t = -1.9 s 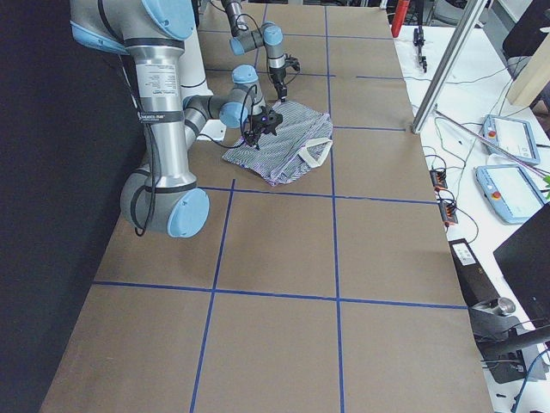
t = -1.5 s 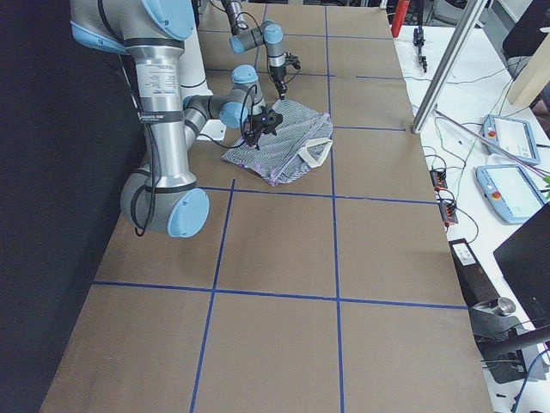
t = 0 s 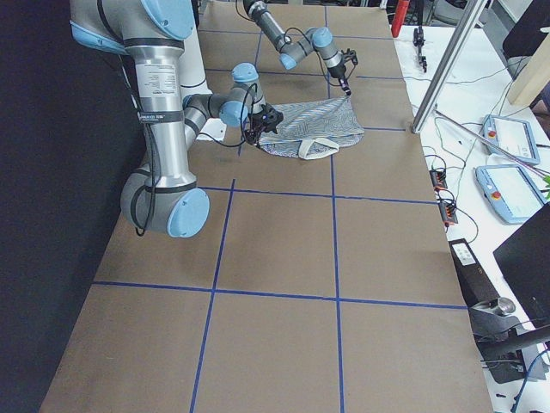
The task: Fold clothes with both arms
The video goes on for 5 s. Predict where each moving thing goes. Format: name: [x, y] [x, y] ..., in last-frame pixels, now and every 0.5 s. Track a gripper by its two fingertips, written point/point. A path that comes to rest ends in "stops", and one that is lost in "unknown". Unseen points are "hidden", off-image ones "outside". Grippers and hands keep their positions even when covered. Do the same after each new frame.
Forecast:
striped shirt with white collar: [311, 127] [316, 124] [322, 122] [327, 120] stops
robot's left gripper: [357, 95]/[357, 95] [370, 89]/[370, 91] [371, 75]/[371, 79] [357, 66]/[356, 69] [356, 65]/[355, 69] [355, 67]/[354, 70] [354, 67]/[354, 70] [354, 67]/[354, 70] [353, 65]/[352, 68] stops
robot's right gripper: [275, 133]/[260, 147] [279, 129]/[263, 143] [284, 120]/[270, 134] [282, 114]/[273, 129] [281, 116]/[278, 129] [281, 122]/[279, 133] [281, 132]/[280, 143] [280, 142]/[281, 155] [288, 130]/[290, 142] [297, 128]/[298, 140] [305, 134]/[307, 145]

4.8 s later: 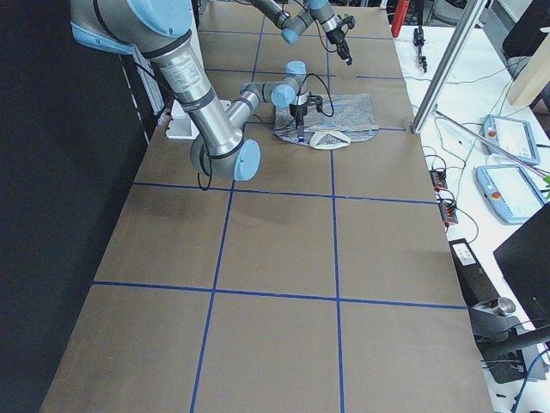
robot's right gripper: [300, 131]/[301, 142] [311, 143]/[313, 155] [319, 135]/[321, 147] [328, 126]/[329, 137] [329, 124]/[329, 135] [327, 125]/[327, 136] [325, 127]/[326, 139] [333, 137]/[334, 148] [334, 130]/[335, 142] [312, 119]/[304, 132] [292, 123]/[281, 134]

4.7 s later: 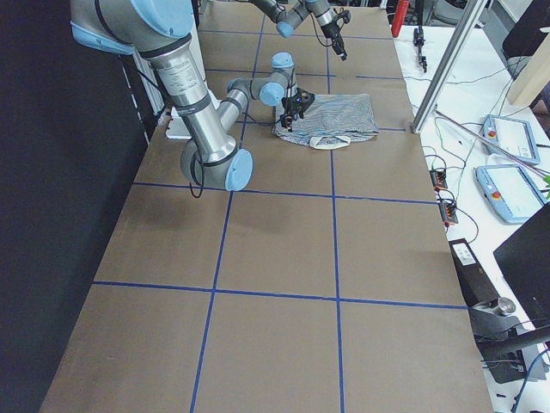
robot's left gripper: [346, 58]/[346, 62] [346, 59]/[345, 62] [346, 59]/[345, 62] [346, 58]/[345, 61] [346, 58]/[346, 61] [345, 57]/[344, 60] [343, 57]/[342, 60] [314, 73]/[315, 74] [286, 87]/[287, 88] [277, 93]/[279, 95] [272, 96]/[274, 99]
robot's right gripper: [303, 119]/[293, 132] [290, 125]/[280, 134] [290, 129]/[280, 137] [290, 131]/[280, 139] [289, 133]/[280, 140] [285, 136]/[284, 137] [283, 133]/[282, 133] [275, 132]/[275, 132] stops

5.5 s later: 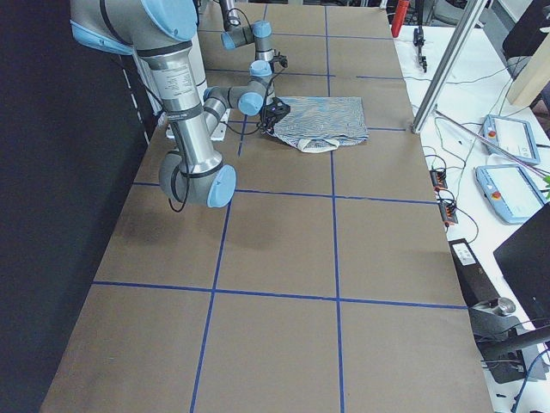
robot's left gripper: [269, 98]/[272, 101] [269, 99]/[271, 101] [270, 100]/[270, 100] [267, 92]/[267, 92] [289, 81]/[289, 81] [320, 83]/[320, 83] [335, 93]/[335, 93] [350, 94]/[351, 96] [350, 92]/[351, 94] [336, 106]/[336, 106] [331, 117]/[331, 117]
robot's right gripper: [272, 133]/[272, 134] [272, 133]/[272, 133] [271, 132]/[271, 133] [264, 123]/[264, 124] [282, 116]/[281, 116] [318, 119]/[318, 119] [341, 127]/[341, 127] [367, 130]/[358, 139] [377, 127]/[364, 140] [370, 124]/[357, 138] [357, 117]/[345, 132]

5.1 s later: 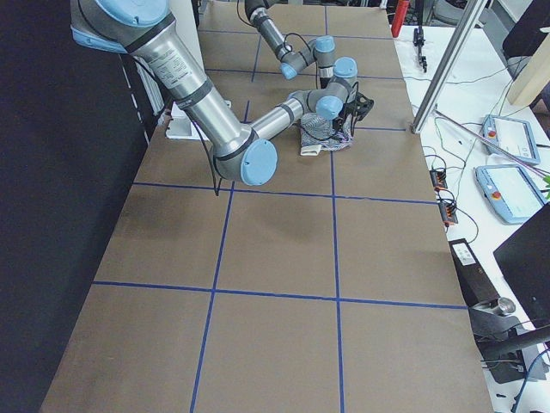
robot's left gripper: [333, 117]/[333, 117] [353, 111]/[353, 111] [372, 93]/[372, 93] [376, 85]/[376, 85] [375, 83]/[375, 84] [375, 79]/[375, 79] [378, 65]/[378, 65] [377, 29]/[377, 29] outside outside outside
robot's right gripper: [354, 117]/[341, 132] [338, 116]/[327, 130] [339, 117]/[328, 131] [332, 123]/[329, 127] [337, 133]/[337, 133] [368, 146]/[368, 146] [383, 161]/[383, 161] [386, 215]/[386, 215] [369, 293]/[369, 293] [342, 312]/[342, 322] [318, 294]/[319, 327]

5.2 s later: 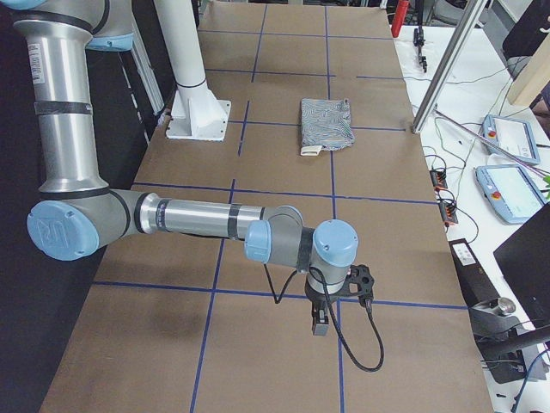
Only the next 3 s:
robot's right gripper: [311, 296]/[313, 330] [307, 300]/[308, 334] [308, 296]/[308, 330] [318, 275]/[320, 307] [309, 266]/[310, 297] [310, 258]/[311, 287] [310, 255]/[312, 284]

